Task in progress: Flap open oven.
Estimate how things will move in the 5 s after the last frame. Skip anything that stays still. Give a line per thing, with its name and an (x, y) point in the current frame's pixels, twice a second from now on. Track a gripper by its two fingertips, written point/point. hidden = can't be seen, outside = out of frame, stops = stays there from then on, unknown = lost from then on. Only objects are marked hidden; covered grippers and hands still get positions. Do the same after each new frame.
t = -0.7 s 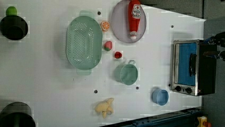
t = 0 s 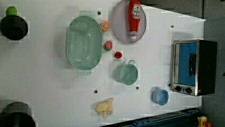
blue oven door with black handle: (187, 64) (187, 64) (187, 64) (187, 64) (187, 64) (187, 64) (187, 64) (186, 64) (180, 64) (173, 63) (168, 63)
robot gripper: (223, 74)/(224, 74) (220, 73)/(221, 72) (217, 71)/(218, 71) (211, 69)/(213, 69) (201, 68)/(203, 67) (193, 68)/(195, 67) (193, 68)/(194, 67) (188, 67)/(190, 66) (178, 66)/(179, 65) (166, 65)/(167, 65) (160, 65)/(161, 64)

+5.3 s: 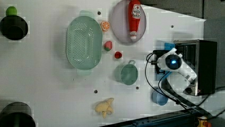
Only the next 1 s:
robot gripper: (162, 64)/(163, 62) (167, 57)/(169, 53) (180, 64)/(180, 60)

